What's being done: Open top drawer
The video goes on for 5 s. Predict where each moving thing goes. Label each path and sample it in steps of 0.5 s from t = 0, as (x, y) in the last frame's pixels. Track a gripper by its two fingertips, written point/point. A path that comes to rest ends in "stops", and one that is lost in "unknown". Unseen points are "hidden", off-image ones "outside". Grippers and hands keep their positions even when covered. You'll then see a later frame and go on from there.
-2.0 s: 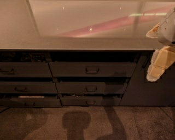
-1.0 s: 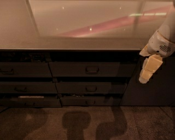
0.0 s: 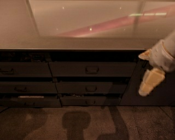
white robot gripper with yellow fingers: (139, 56)/(142, 95) (142, 63)/(143, 104) (144, 62)/(144, 104) (145, 66)/(143, 100) (146, 71)/(141, 96) (143, 71)/(141, 97) (134, 72)/(141, 101) (132, 73)/(142, 103) (131, 74)/(143, 103) (133, 73)/(146, 102) (133, 72)/(147, 101)

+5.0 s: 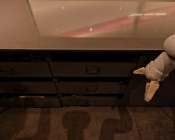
white robot gripper with yellow fingers: (133, 72)/(147, 101) (127, 69)/(140, 96) (121, 66)/(133, 91) (111, 65)/(125, 91) (112, 67)/(126, 95) (111, 65)/(124, 93) (112, 56)/(124, 82) (112, 57)/(124, 82) (115, 60)/(125, 83) (113, 61)/(123, 86) (112, 62)/(123, 86)

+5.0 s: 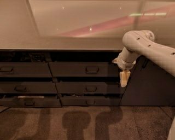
white robot gripper with yellow fingers: (112, 62)/(123, 86) (116, 59)/(125, 83) (118, 58)/(126, 81) (117, 59)/(126, 83) (116, 60)/(126, 85) (117, 59)/(126, 84) (119, 59)/(127, 84) (119, 59)/(127, 84) (118, 60)/(128, 83) (119, 60)/(129, 83) (120, 61)/(130, 84)

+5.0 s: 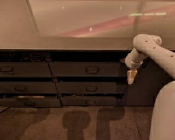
white robot gripper with yellow fingers: (120, 61)/(130, 84) (120, 61)/(128, 82) (120, 61)/(126, 78) (120, 61)/(123, 73) (120, 61)/(122, 71) (120, 61)/(123, 71) (120, 61)/(123, 71) (120, 61)/(123, 71) (121, 62)/(123, 71) (122, 64)/(124, 71) (123, 66)/(125, 71)

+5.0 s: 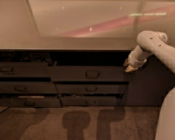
white robot gripper with yellow fingers: (123, 66)/(125, 71) (123, 66)/(125, 72) (124, 67)/(125, 72) (124, 67)/(126, 72) (123, 67)/(126, 72) (123, 68)/(126, 73) (124, 68)/(126, 73) (125, 68)/(127, 74) (125, 69)/(127, 74) (125, 69)/(127, 75) (126, 70)/(128, 76)

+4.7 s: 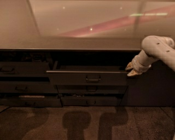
white robot gripper with yellow fingers: (126, 70)/(127, 75) (126, 70)/(128, 76) (126, 71)/(128, 76) (127, 72)/(129, 77) (127, 72)/(129, 78) (127, 72)/(129, 78) (128, 73)/(130, 79) (129, 74)/(131, 79) (129, 74)/(131, 78) (130, 73)/(131, 76) (131, 70)/(132, 72)

